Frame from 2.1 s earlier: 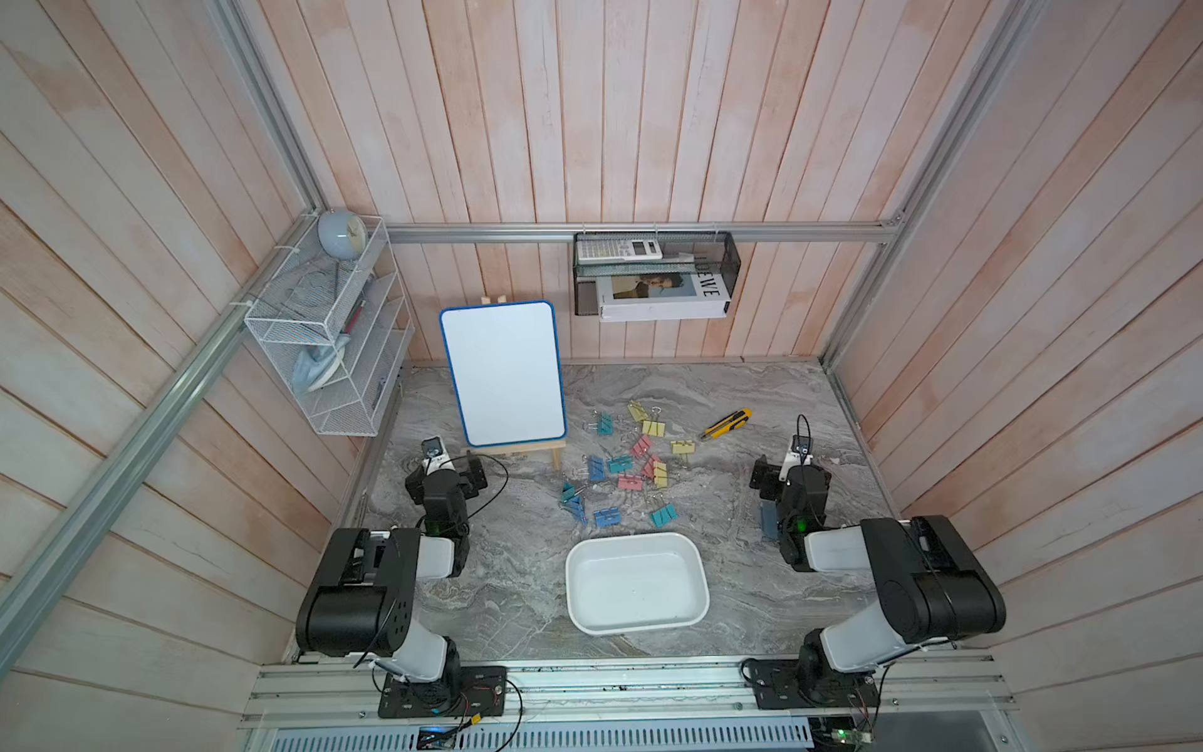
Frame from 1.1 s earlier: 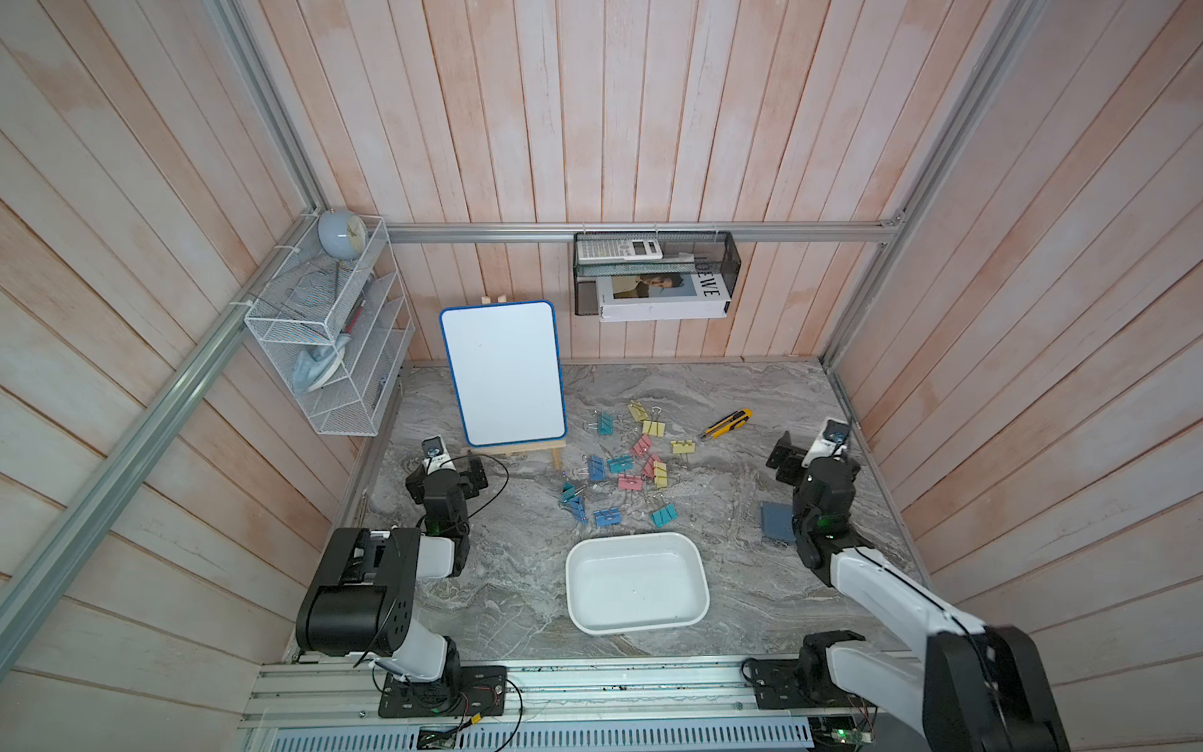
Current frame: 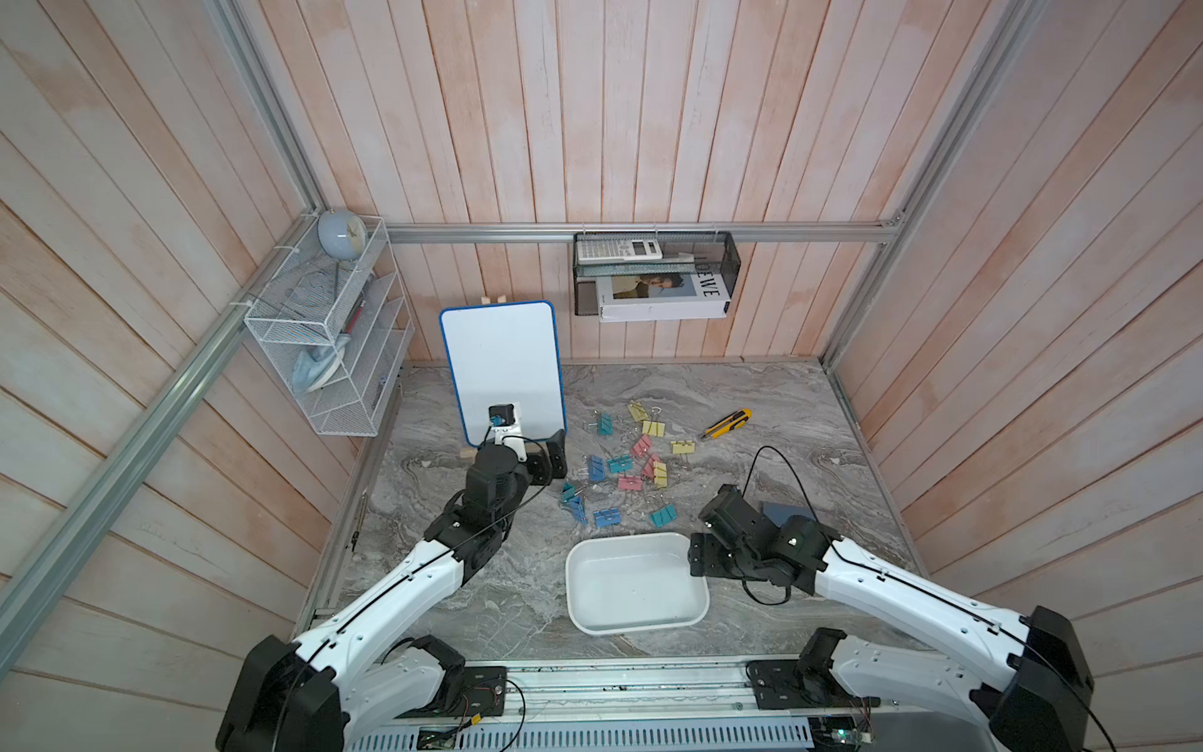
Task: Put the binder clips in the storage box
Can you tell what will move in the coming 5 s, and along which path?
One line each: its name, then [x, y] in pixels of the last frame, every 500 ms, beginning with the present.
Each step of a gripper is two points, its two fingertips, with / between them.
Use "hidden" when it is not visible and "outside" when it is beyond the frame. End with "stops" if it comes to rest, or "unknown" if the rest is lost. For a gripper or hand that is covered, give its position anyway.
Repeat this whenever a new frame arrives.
blue binder clip: [607, 517] [607, 517] [607, 517] [607, 517] [607, 517] hidden hidden hidden [601, 546] [582, 571] [586, 575]
robot's left gripper: [514, 434]/[562, 434] [504, 468]/[552, 468] [494, 467]/[543, 463] [480, 471]/[528, 463] stops
robot's right gripper: [689, 556]/[732, 559] [689, 572]/[701, 571] [679, 550]/[705, 550] [617, 516]/[631, 504] [614, 532]/[623, 515] [608, 526]/[613, 515] [607, 504]/[608, 502] [626, 492]/[627, 490] [616, 567]/[617, 568] [596, 570]/[597, 571] [611, 560]/[633, 564]

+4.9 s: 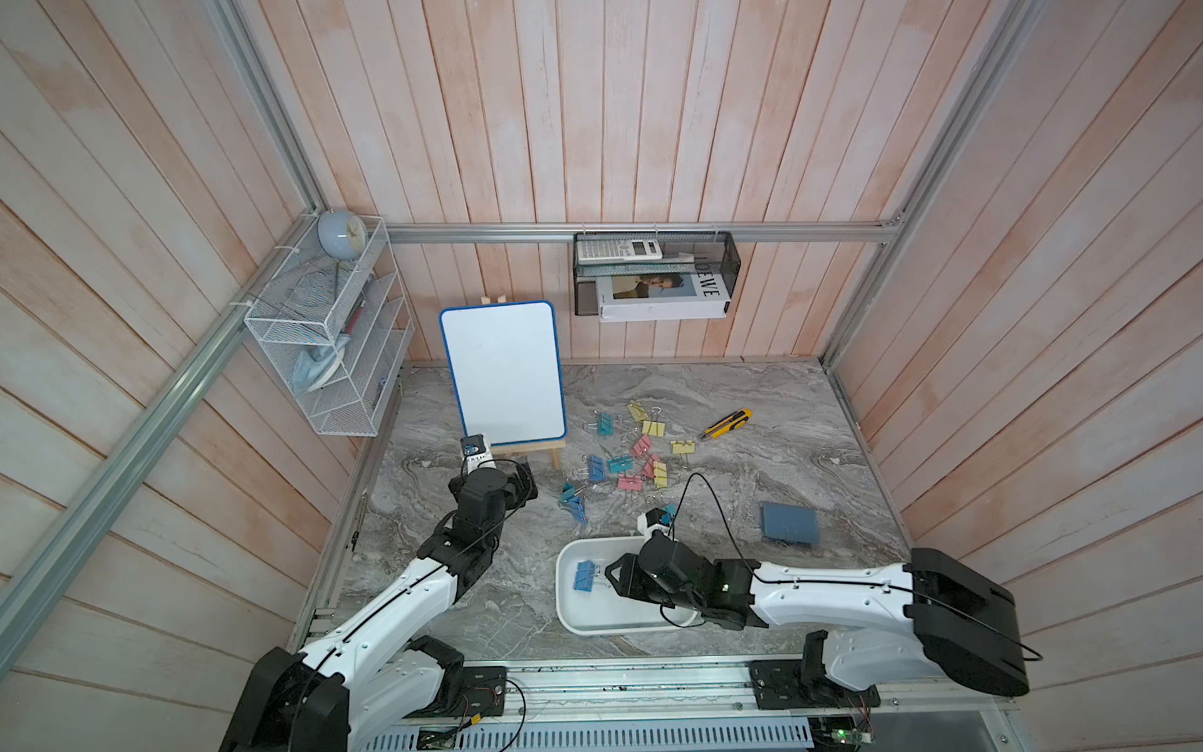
teal binder clip: [664, 513] [664, 513] [664, 513] [666, 517] [672, 516] [677, 508] [667, 513] [599, 578] [584, 593] [577, 600] [579, 602]
robot's right gripper: [606, 570]/[623, 574] [698, 474]/[725, 487] [672, 491]/[696, 496] [654, 490]/[676, 491] [661, 498]/[668, 498] [679, 494]/[682, 494] [688, 510]/[691, 510] [611, 574]/[614, 574] [589, 588]/[591, 588] [594, 593]/[610, 594] [658, 494]/[688, 501]

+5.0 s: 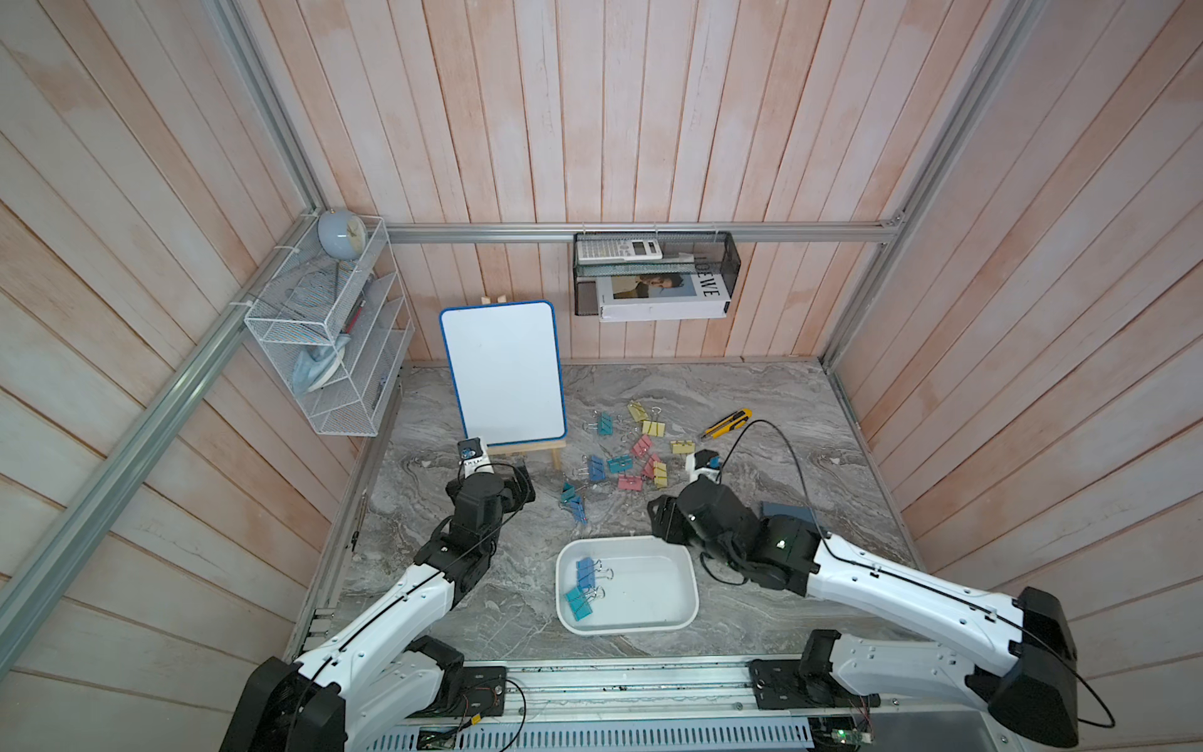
pink binder clip: [630, 483] [630, 483] hidden hidden [617, 474] [634, 511] [618, 543] [601, 570] stops
robot's right gripper: [650, 504]/[680, 509] [646, 481]/[669, 481] [626, 495]/[643, 478] [635, 482]/[637, 480] [633, 483]/[636, 481] [649, 522]/[652, 521] [632, 583]/[635, 583] [613, 582]/[616, 582] [627, 580]/[646, 579] [660, 501]/[683, 507] [624, 469]/[645, 482]

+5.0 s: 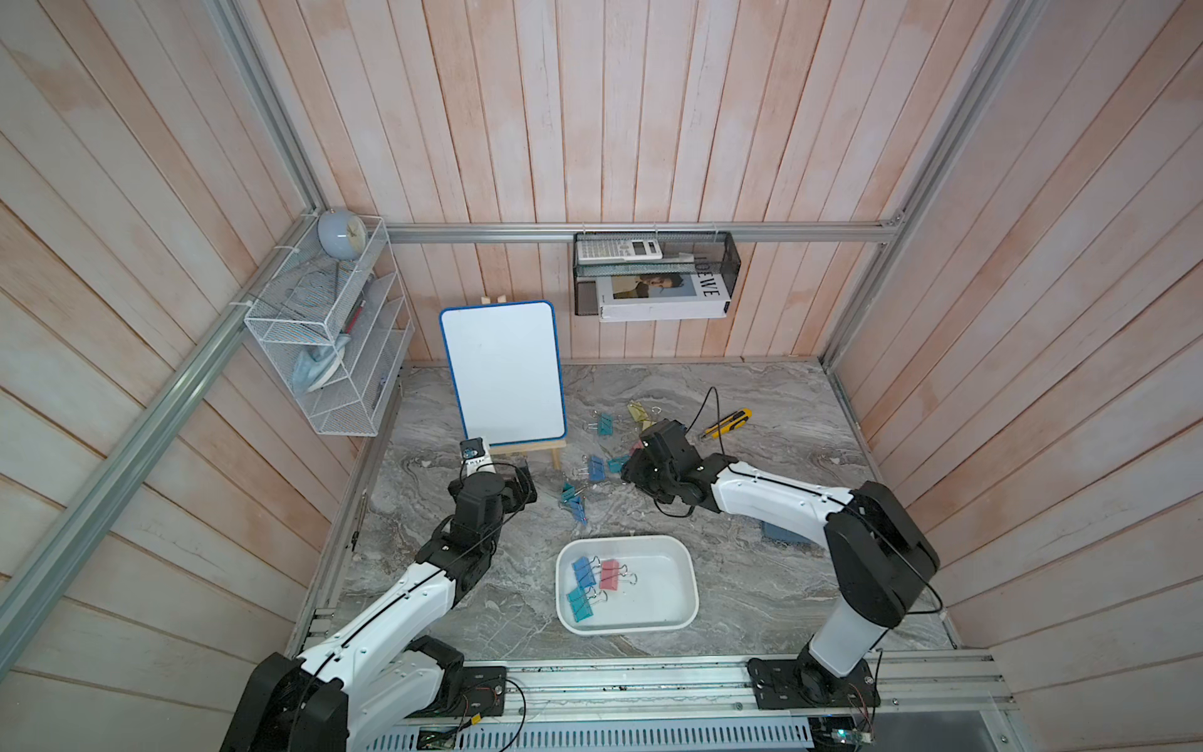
teal binder clip: [618, 464] [622, 462] [622, 462] [626, 462] [626, 479] [632, 577] [620, 589] [609, 600] [600, 609] stops
robot's right gripper: [621, 468]/[643, 481] [618, 461]/[632, 473] [620, 458]/[630, 466] [623, 460]/[625, 461] [633, 483]/[635, 484] [638, 580]/[641, 579] [613, 599]/[615, 598] [603, 610]/[617, 607] [639, 517]/[661, 516] [598, 463]/[617, 459] [571, 460]/[588, 453]

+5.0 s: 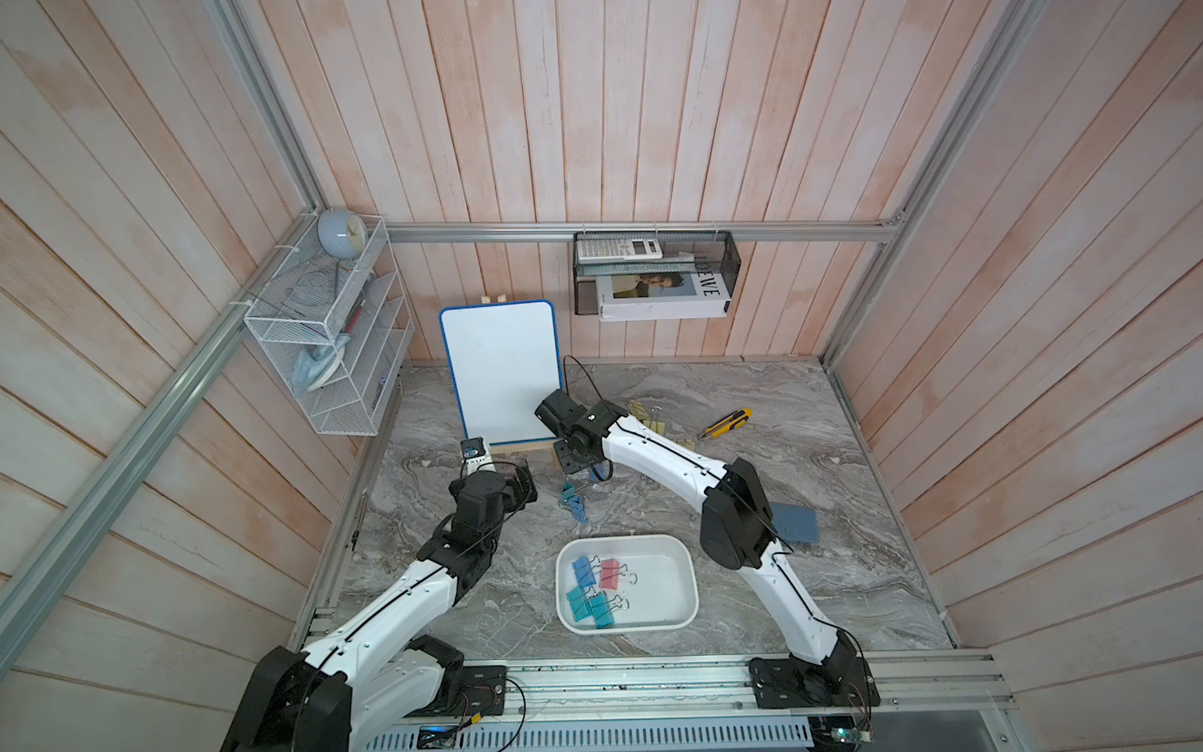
blue binder clip: [596, 468] [596, 468] hidden hidden hidden hidden hidden [606, 559] [582, 579] stops
robot's right gripper: [571, 460]/[588, 453] [584, 468]/[590, 464] [595, 469]/[599, 466] [581, 457]/[595, 449] [585, 459]/[589, 457] [606, 461]/[608, 460] [646, 485]/[649, 485] [607, 551]/[610, 552] [589, 567]/[595, 568] [621, 505]/[639, 505] [613, 448]/[628, 449]

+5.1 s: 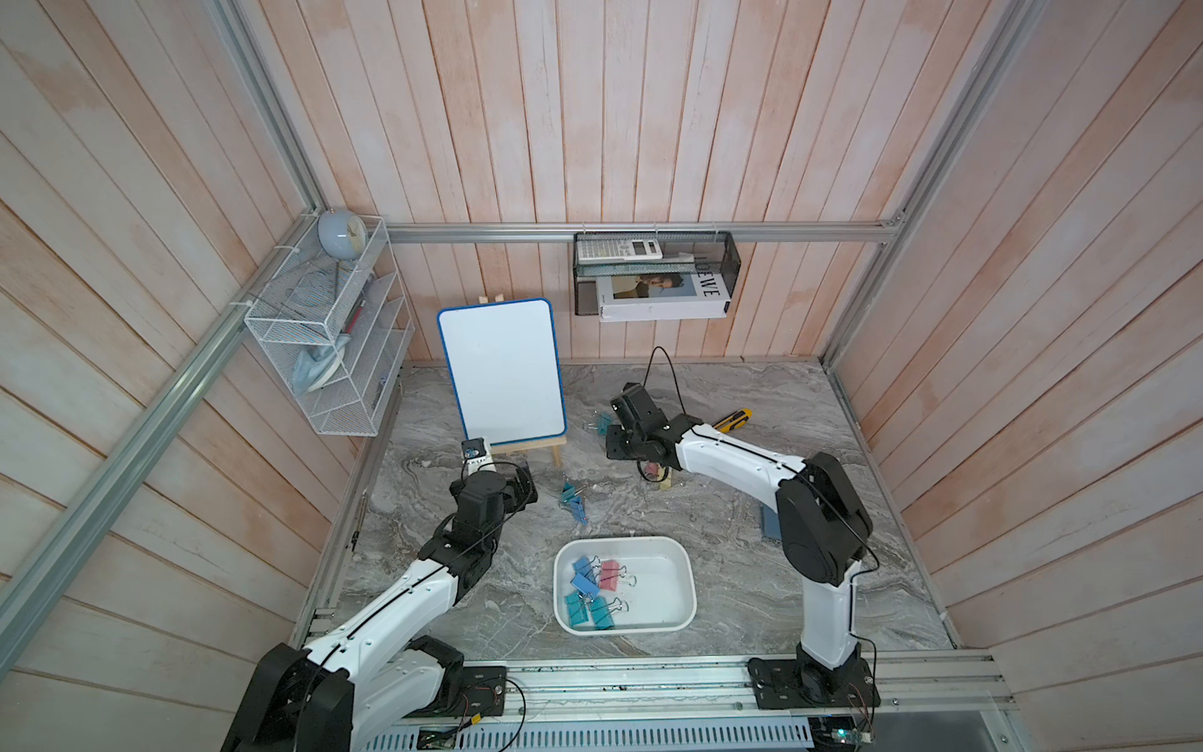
teal binder clip: [603, 423] hidden hidden hidden hidden [645, 464] [649, 535] [641, 569] [628, 580] [620, 587] [620, 587]
robot's right gripper: [607, 443]/[622, 443] [580, 419]/[595, 418] [584, 413]/[597, 412] [594, 411]/[597, 411] [620, 411]/[622, 411] [653, 435]/[656, 435] [670, 535]/[672, 535] [644, 560]/[646, 561] [641, 575]/[653, 580] [663, 523]/[680, 526] [665, 468]/[680, 469]

